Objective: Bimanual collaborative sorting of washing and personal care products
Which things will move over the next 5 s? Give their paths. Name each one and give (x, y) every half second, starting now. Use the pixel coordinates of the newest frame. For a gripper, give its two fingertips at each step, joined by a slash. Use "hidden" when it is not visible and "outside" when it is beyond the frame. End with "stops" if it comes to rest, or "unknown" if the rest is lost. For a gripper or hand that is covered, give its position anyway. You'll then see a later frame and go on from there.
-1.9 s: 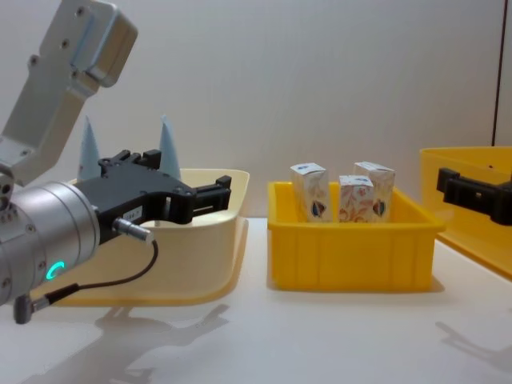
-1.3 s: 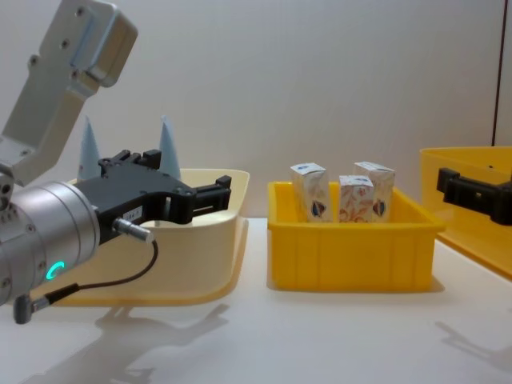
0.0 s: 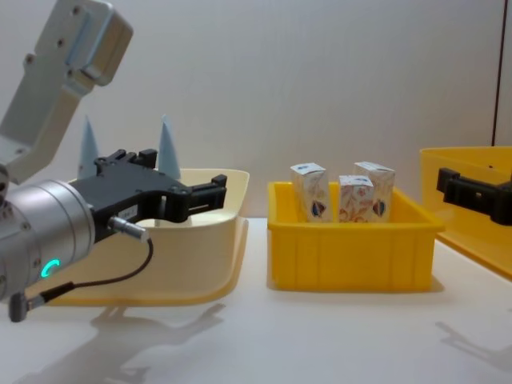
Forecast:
blue and white facial cleanser tube: (172, 192) (172, 192) (172, 192) (172, 192) (172, 192) (178, 191) (190, 190) (190, 189) (182, 150) (200, 98) (246, 62)
left gripper: (150, 158)/(219, 190) (120, 155)/(189, 180) (137, 163)/(201, 183) (146, 168)/(207, 184) (150, 167)/(209, 181) (160, 166)/(217, 177) (186, 169)/(213, 175) (192, 169)/(204, 173) (184, 134)/(194, 135) (199, 81)/(210, 79) (243, 43)/(254, 38)

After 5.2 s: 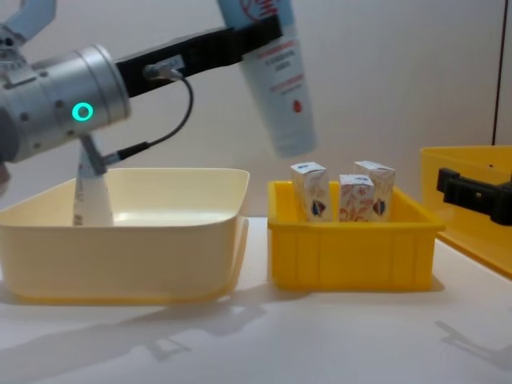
blue and white facial cleanser tube: (270, 52) (331, 54) (346, 61) (352, 64) (354, 65) (354, 66) (354, 66) (354, 66) (352, 67) (393, 48) (462, 21)
left gripper: (266, 33)/(278, 26) (326, 34)/(337, 28) (342, 41)/(352, 35) (349, 44)/(358, 38) (351, 45)/(360, 38) (351, 45)/(361, 38) (351, 45)/(361, 38) (348, 46)/(364, 37) (339, 48)/(372, 34) (314, 55)/(379, 31) (314, 55)/(379, 31)
right gripper: (445, 181)/(510, 174) (445, 181)/(510, 174) (441, 173)/(510, 167) (421, 131)/(488, 130) (383, 111)/(443, 111) (349, 127)/(409, 118) (332, 142)/(389, 128) (331, 146)/(373, 134) (331, 147)/(360, 138) (367, 126)/(392, 119) (434, 98)/(457, 94)

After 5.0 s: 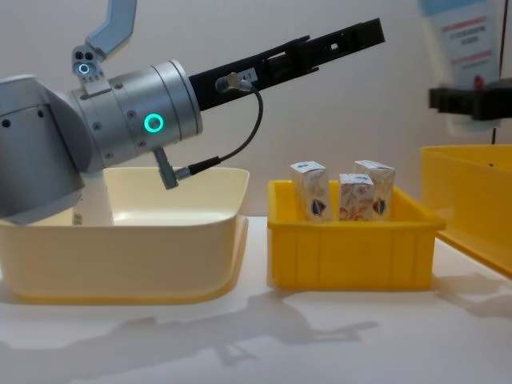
blue and white facial cleanser tube: (462, 21) (510, 5) hidden hidden hidden hidden hidden hidden hidden hidden hidden
left gripper: (314, 55)/(379, 31) (314, 55)/(379, 31) (314, 55)/(379, 31) (314, 55)/(379, 31) (314, 55)/(379, 31) (314, 55)/(379, 31) (314, 55)/(379, 31) (314, 55)/(379, 31) (305, 75)/(368, 60) (279, 111)/(339, 111) (240, 136)/(302, 148)
right gripper: (434, 98)/(457, 94) (490, 86)/(510, 82) outside outside outside outside outside outside outside (495, 114)/(510, 115) (480, 133)/(510, 132)

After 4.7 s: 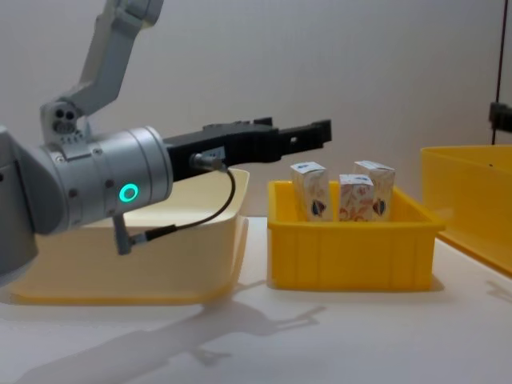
left gripper: (265, 126)/(325, 132) (223, 143)/(286, 159) (181, 159)/(248, 186) (166, 159)/(235, 189) (154, 158)/(224, 190) stops
right gripper: (495, 114)/(510, 115) (470, 146)/(510, 144) (446, 178)/(510, 172) (426, 204)/(500, 196) (409, 225)/(490, 216) (404, 230)/(487, 220) (410, 240)/(492, 232) (409, 218)/(490, 211) (404, 200)/(485, 194) (401, 195)/(483, 189) (412, 190)/(490, 185)

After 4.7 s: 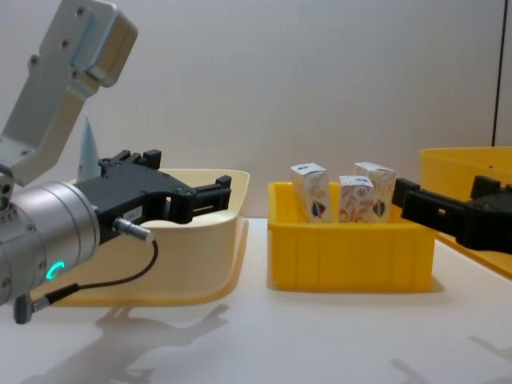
pink floral soap box: (354, 222) (354, 222) (354, 222) (354, 222) (354, 222) (354, 222) (354, 222) (354, 222) (354, 222) (348, 220) (337, 219)
right gripper: (401, 194)/(482, 188) (419, 188)/(495, 182) (437, 183)/(507, 177) (444, 181)/(510, 175) (433, 181)/(505, 174) (401, 179)/(470, 173) (365, 178)/(432, 173) (341, 182)/(405, 177) (325, 193)/(388, 186) (314, 200)/(369, 193) (319, 200)/(353, 195)

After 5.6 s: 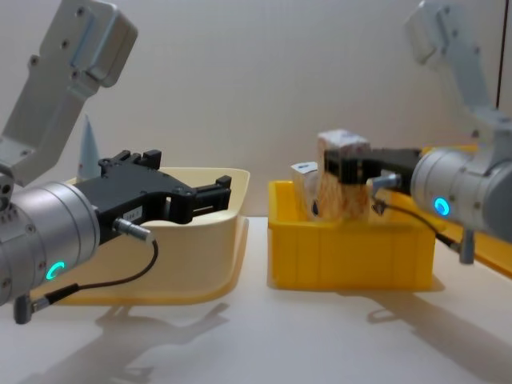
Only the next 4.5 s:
pink floral soap box: (343, 178) (419, 101) (479, 38) hidden hidden hidden hidden hidden hidden hidden
right gripper: (329, 162)/(358, 158) (407, 81)/(438, 79) (470, 16)/(501, 17) outside outside outside outside outside outside (500, 127)/(510, 128)

